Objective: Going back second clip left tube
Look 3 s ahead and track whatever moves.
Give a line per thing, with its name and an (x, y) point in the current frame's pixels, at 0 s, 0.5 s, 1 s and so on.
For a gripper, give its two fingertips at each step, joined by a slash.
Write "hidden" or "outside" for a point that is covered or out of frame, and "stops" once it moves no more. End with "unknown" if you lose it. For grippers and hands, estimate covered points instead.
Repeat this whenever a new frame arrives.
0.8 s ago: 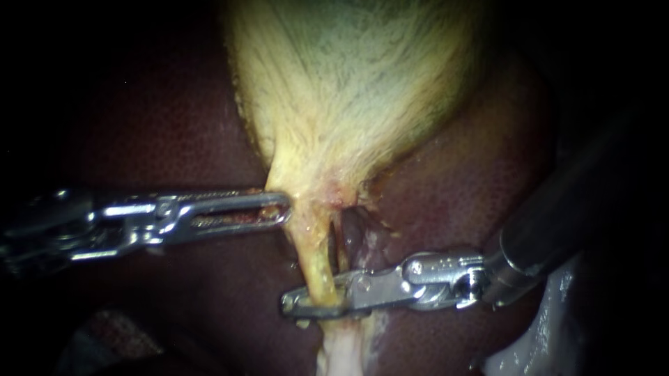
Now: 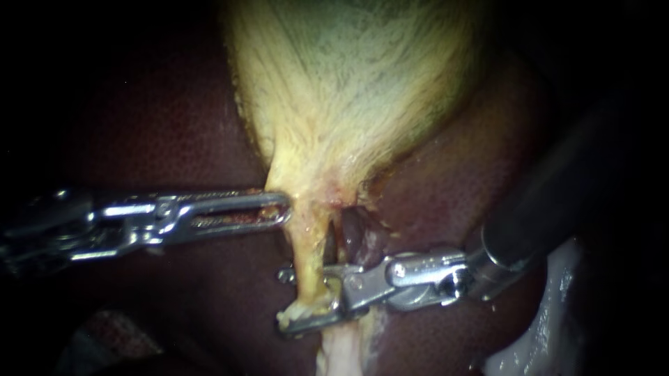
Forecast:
pale plastic surgical clip: (305, 310) (300, 313) (308, 309) (317, 297) stops
yellowish duct tube: (309, 265) (307, 267) (312, 265) (317, 262) (316, 263) (319, 263) (323, 263)
right gripper: (279, 276)/(279, 330) (268, 285)/(274, 344) (274, 289)/(282, 347) (309, 258)/(312, 315) (359, 235)/(361, 296) (393, 211)/(396, 277) (405, 204)/(409, 269)

